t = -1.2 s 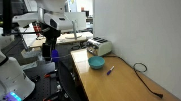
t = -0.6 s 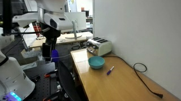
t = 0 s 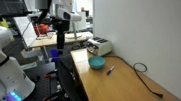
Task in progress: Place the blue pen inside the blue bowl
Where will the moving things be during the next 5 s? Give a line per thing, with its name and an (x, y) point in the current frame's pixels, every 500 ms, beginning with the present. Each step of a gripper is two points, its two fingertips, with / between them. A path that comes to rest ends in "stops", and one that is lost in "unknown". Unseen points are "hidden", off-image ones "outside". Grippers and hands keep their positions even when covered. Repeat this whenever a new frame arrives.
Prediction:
gripper: (61, 54)/(61, 46) (91, 53)/(86, 47) (106, 57)/(97, 53) (108, 57)/(98, 53) (111, 57)/(101, 54) (116, 63)/(106, 61) (116, 67)/(106, 65) (113, 74)/(104, 71) (109, 76)/(102, 74) (112, 74)/(103, 72) (116, 69)/(107, 67)

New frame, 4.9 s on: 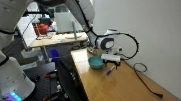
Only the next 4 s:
blue and white pen: (110, 71) (110, 71) (110, 71) (110, 71) (110, 71) (111, 70) (110, 67) (105, 60) (99, 58)
gripper: (116, 69)/(107, 67) (116, 69)/(106, 67) (116, 70)/(108, 68) (115, 71)/(108, 69) (113, 72)/(109, 71) (112, 72)/(111, 72) (113, 68)/(111, 68) (105, 60)/(104, 60) (99, 58)/(98, 58)

